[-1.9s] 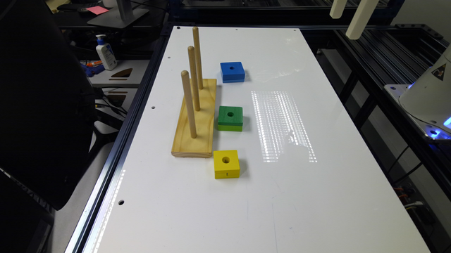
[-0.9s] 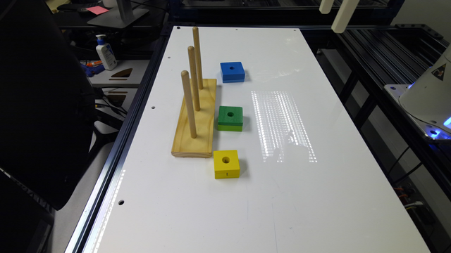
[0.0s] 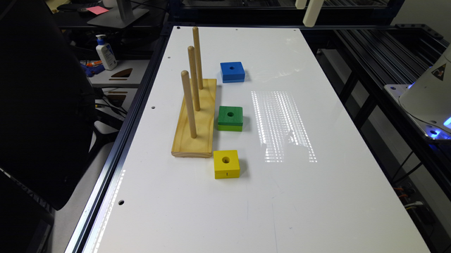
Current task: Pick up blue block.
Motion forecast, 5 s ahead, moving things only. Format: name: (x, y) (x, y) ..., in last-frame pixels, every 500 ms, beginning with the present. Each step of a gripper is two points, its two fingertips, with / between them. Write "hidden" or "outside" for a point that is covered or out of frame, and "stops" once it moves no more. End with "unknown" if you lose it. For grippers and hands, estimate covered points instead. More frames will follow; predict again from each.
white robot gripper: (309, 25)/(300, 7) (295, 21)/(288, 4) (283, 16)/(278, 1) (271, 10)/(267, 0) (267, 5)/(264, 0) (262, 2)/(259, 0) (256, 9)/(254, 3) (249, 25)/(248, 10) (248, 30)/(247, 15) (244, 44)/(243, 27) (243, 54)/(242, 37)

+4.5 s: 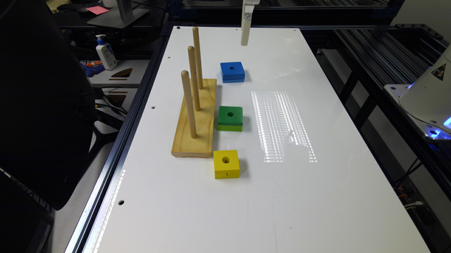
white robot gripper: (244, 44)/(243, 27) (243, 54)/(242, 37) (242, 65)/(241, 47) (241, 65)/(241, 47) (240, 65)/(239, 48) (237, 67)/(237, 50) (235, 72)/(235, 54) (233, 76)/(233, 58) (232, 80)/(233, 62) (231, 82)/(232, 65) (230, 83)/(231, 68)

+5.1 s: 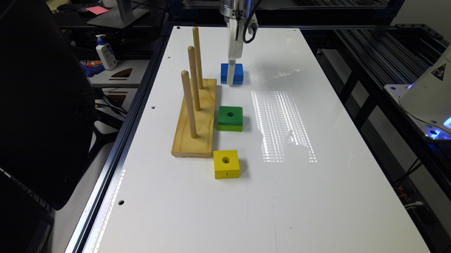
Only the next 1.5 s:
blue block: (232, 74) (233, 63) (234, 53) (235, 39)
white robot gripper: (230, 84)/(230, 69) (230, 73)/(231, 59) (231, 63)/(232, 48) (232, 49)/(233, 35)

